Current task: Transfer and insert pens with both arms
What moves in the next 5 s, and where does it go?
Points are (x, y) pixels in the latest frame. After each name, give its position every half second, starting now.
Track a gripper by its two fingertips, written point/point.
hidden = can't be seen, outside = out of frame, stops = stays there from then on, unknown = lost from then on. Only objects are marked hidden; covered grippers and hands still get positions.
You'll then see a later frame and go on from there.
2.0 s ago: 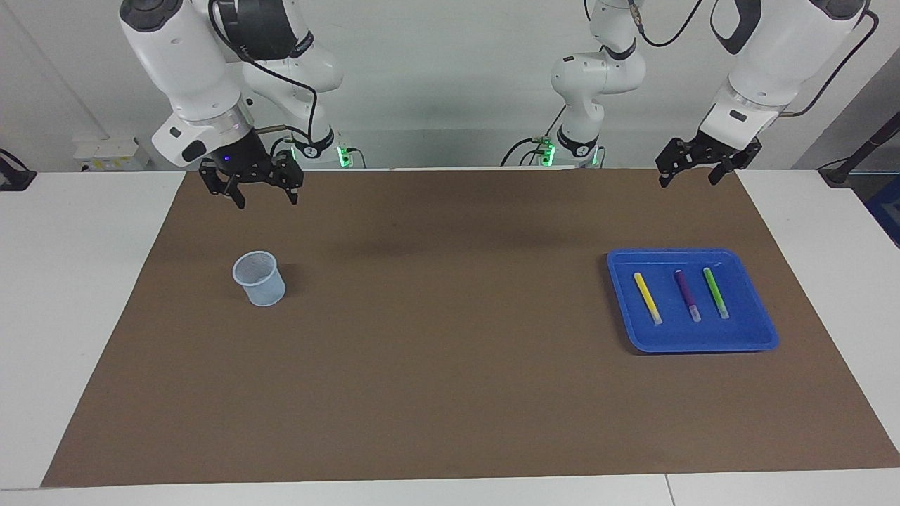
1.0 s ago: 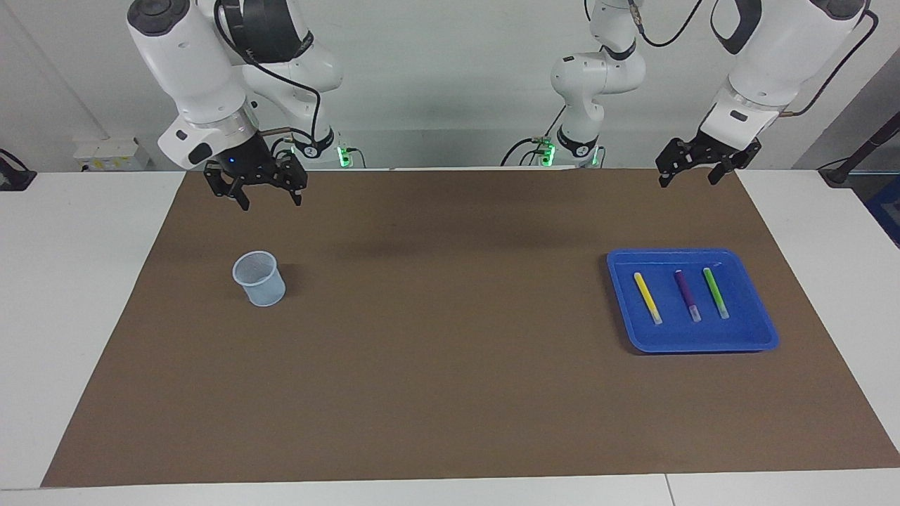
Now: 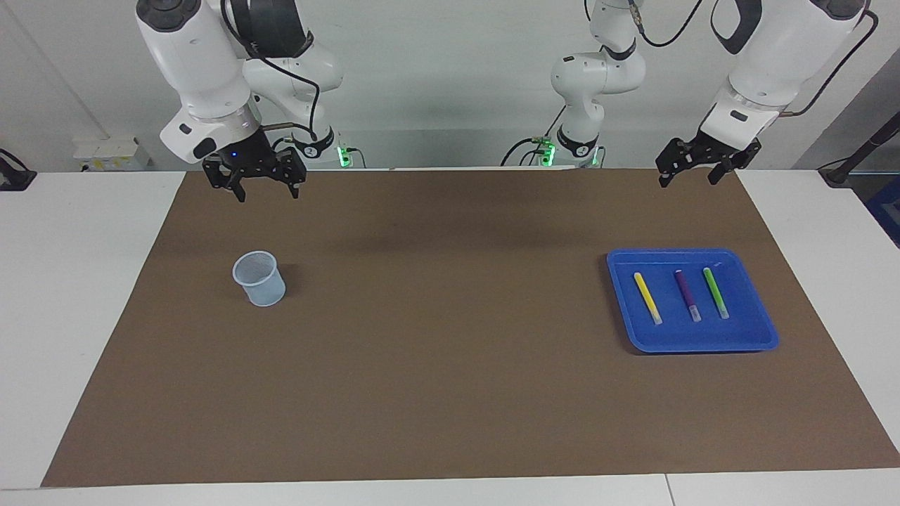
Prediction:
robot's left gripper: (666, 183)/(711, 180) (674, 185)/(719, 181) (679, 200)/(723, 195) (668, 228)/(709, 223) (660, 245)/(699, 240) (654, 258)/(691, 253) (650, 268)/(685, 262) (639, 281)/(674, 276) (629, 291)/(663, 287) (632, 297)/(657, 294) (641, 298)/(650, 297)
robot's right gripper: (245, 199)/(295, 195) (246, 198)/(295, 195) (250, 197)/(299, 192) (276, 207)/(322, 200) (322, 213)/(365, 208) (354, 217)/(394, 214) (375, 220)/(413, 216) (389, 219)/(426, 215) stops

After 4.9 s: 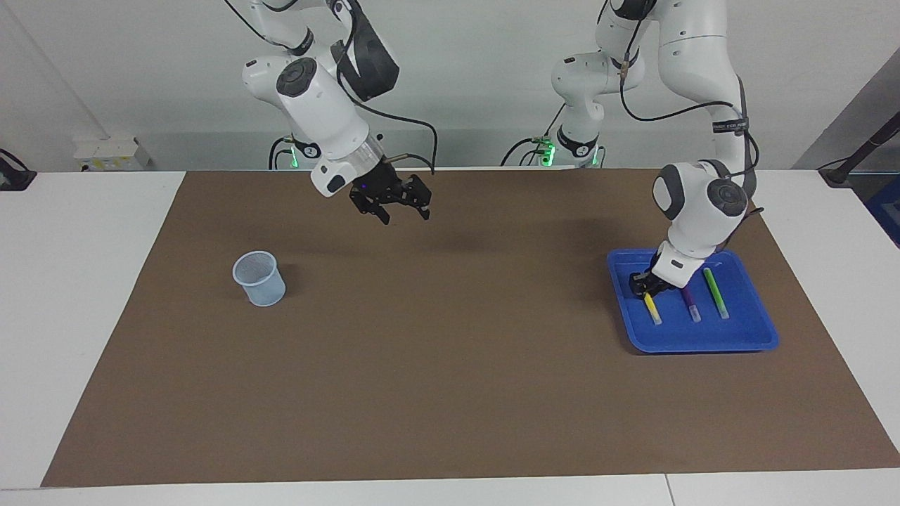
yellow pen: (648, 298) (648, 298) (657, 292) (664, 277) (649, 262) (624, 240) (586, 221) (566, 212) (563, 207) stops
robot's left gripper: (641, 298)/(650, 297) (642, 297)/(650, 296) (650, 289)/(658, 288) (658, 280)/(665, 276) (649, 271)/(652, 265) (624, 243)/(623, 236) (574, 229)/(572, 221) (562, 218)/(559, 210) (559, 214)/(556, 205) stops
robot's right gripper: (390, 222)/(427, 217) (390, 222)/(427, 217) (390, 222)/(427, 217) (390, 222)/(427, 217) (390, 222)/(427, 217) (424, 211)/(458, 203) (457, 195)/(486, 182) (506, 194)/(535, 181) (515, 200)/(544, 187) (529, 207)/(553, 196) (538, 203)/(557, 194)

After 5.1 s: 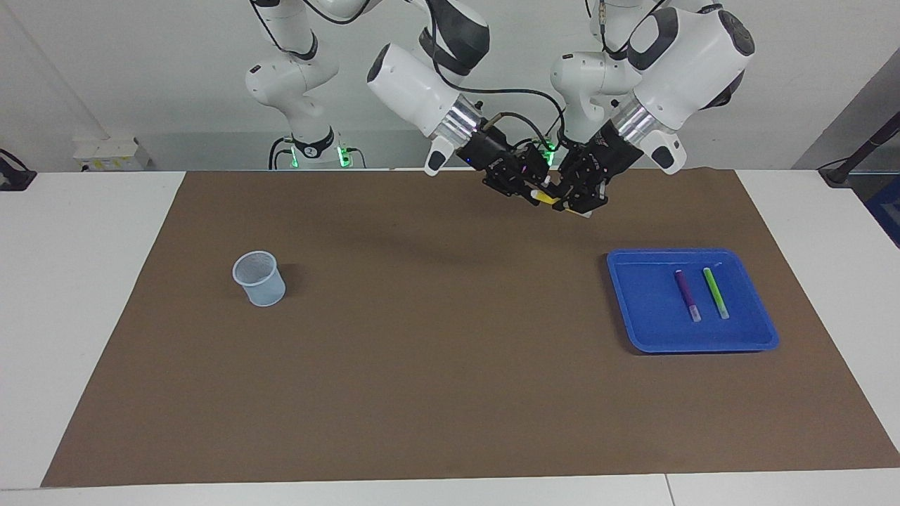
yellow pen: (562, 204) (563, 204) (564, 204) (558, 206) (477, 229) (379, 230) (309, 239) (247, 249) (254, 265) (259, 280) (259, 280)
robot's left gripper: (557, 211)/(554, 202) (559, 211)/(556, 202) (559, 211)/(556, 201) (567, 217)/(557, 183) (587, 217)/(582, 185) (630, 211)/(637, 187) (656, 201)/(678, 190) (684, 196)/(717, 191) (689, 217)/(724, 212) (689, 251)/(723, 246) (688, 284)/(719, 279)
robot's right gripper: (540, 202)/(557, 195) (545, 205)/(551, 203) (545, 205)/(551, 203) (542, 208)/(548, 205) (473, 237)/(480, 234) (374, 236)/(382, 233) (261, 235)/(269, 231) (248, 256)/(256, 251) (248, 263)/(262, 254) (246, 266)/(285, 243) (280, 261)/(319, 238)

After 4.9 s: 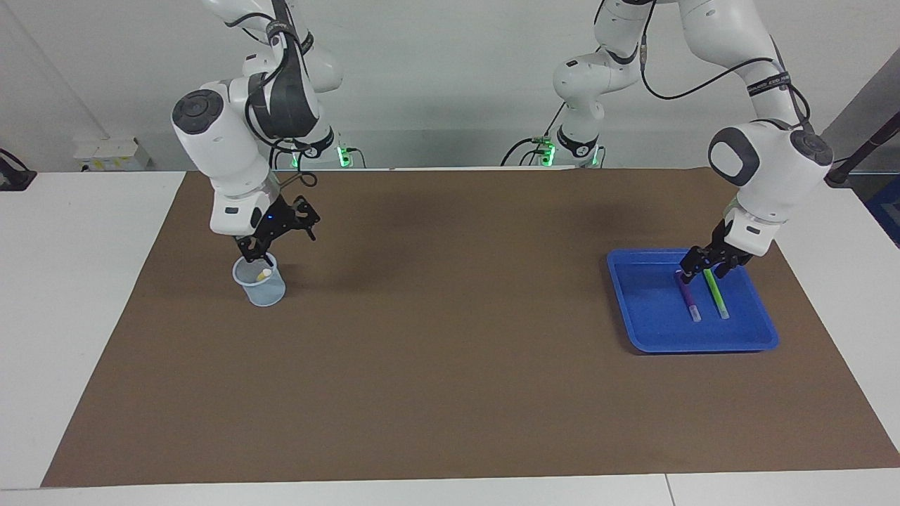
purple pen: (688, 295) (688, 295) (688, 295) (688, 295) (689, 293) (691, 279) (697, 262) (688, 241) (665, 223) (630, 218) (603, 210)
robot's left gripper: (688, 281)/(719, 276) (689, 298)/(721, 294) (683, 307)/(714, 304) (684, 307)/(704, 305) (691, 304)/(697, 303) (692, 297)/(699, 296) (702, 279)/(708, 277) (696, 254)/(700, 250) (678, 233)/(678, 228) (644, 230)/(642, 224) (610, 221)/(608, 214)
robot's right gripper: (274, 263)/(312, 239) (316, 250)/(355, 232) (343, 239)/(382, 227) (375, 230)/(412, 224) (379, 229)/(416, 224) (389, 226)/(426, 224) (399, 224)/(433, 222) (403, 223)/(437, 221) (426, 219)/(460, 214) (460, 206)/(490, 200) (515, 177)/(545, 163)

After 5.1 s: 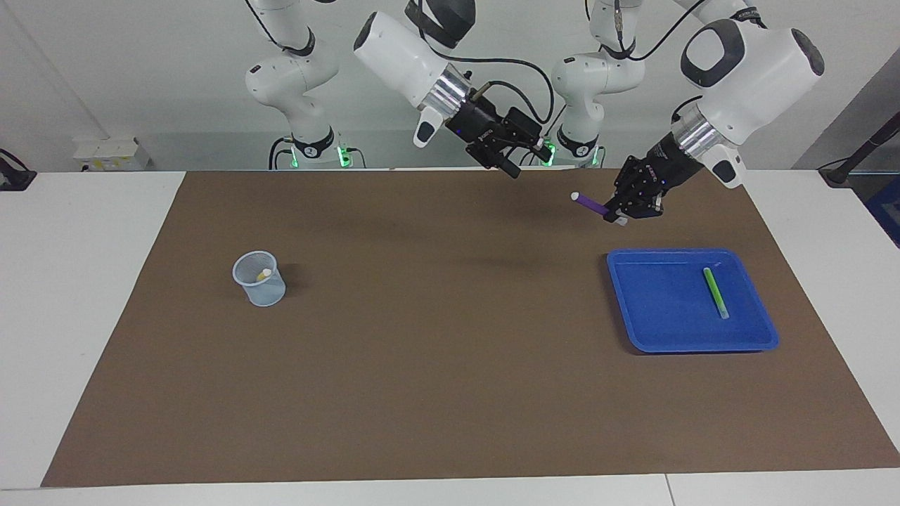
purple pen: (599, 208) (583, 203) (575, 199) (574, 198) (574, 198) (574, 198) (574, 198) (574, 197) (574, 197) (563, 202) (505, 218)
robot's left gripper: (609, 220)/(607, 213) (590, 212)/(587, 206) (584, 209)/(581, 203) (583, 208)/(581, 202) (583, 208)/(581, 201) (583, 208)/(581, 201) (583, 207)/(580, 201) (583, 206)/(581, 199) (583, 206)/(581, 199) (600, 218)/(586, 186) (612, 208)/(612, 184)
robot's right gripper: (520, 175)/(549, 160) (553, 182)/(585, 165) (555, 196)/(582, 181) (555, 206)/(577, 194) (557, 204)/(578, 193) (559, 205)/(574, 198) (562, 202)/(577, 195) (565, 203)/(571, 200) (565, 203)/(571, 200) (562, 205)/(569, 202) (511, 226)/(518, 222)

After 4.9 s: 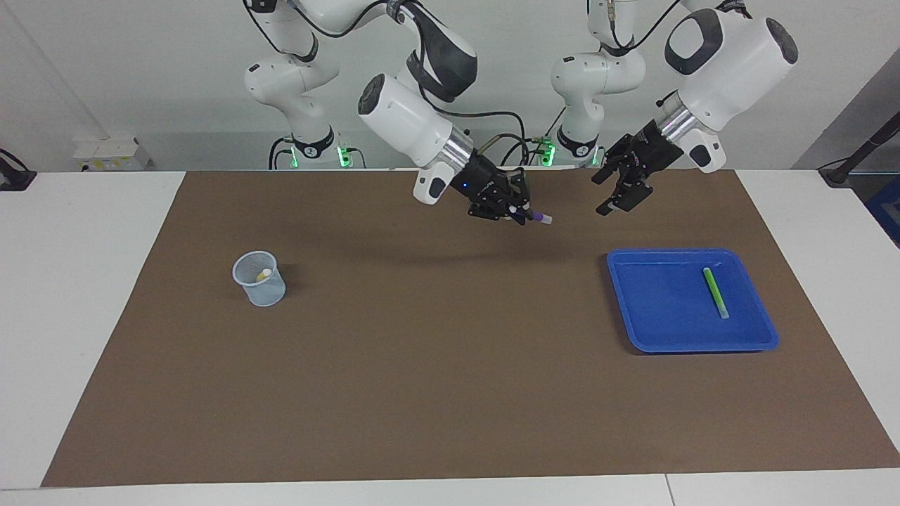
purple pen: (527, 214) (446, 229) (329, 240) (266, 254) (255, 263) (256, 266) (258, 276) stops
robot's left gripper: (602, 213)/(596, 184) (654, 200)/(667, 186) (691, 196)/(719, 191) (715, 222)/(747, 220) (717, 259)/(748, 257) (715, 282)/(746, 281) (708, 299)/(739, 298) (713, 299)/(740, 298) (713, 304)/(734, 304) (724, 305)/(731, 304) (723, 299)/(730, 299)
robot's right gripper: (527, 222)/(533, 218) (451, 241)/(458, 237) (329, 252)/(336, 247) (272, 258)/(279, 252) (254, 270)/(261, 265) (261, 272)/(268, 267) (254, 274)/(277, 258) (270, 266)/(309, 242) (299, 259)/(338, 238) (336, 247)/(375, 231) (349, 240)/(388, 229)

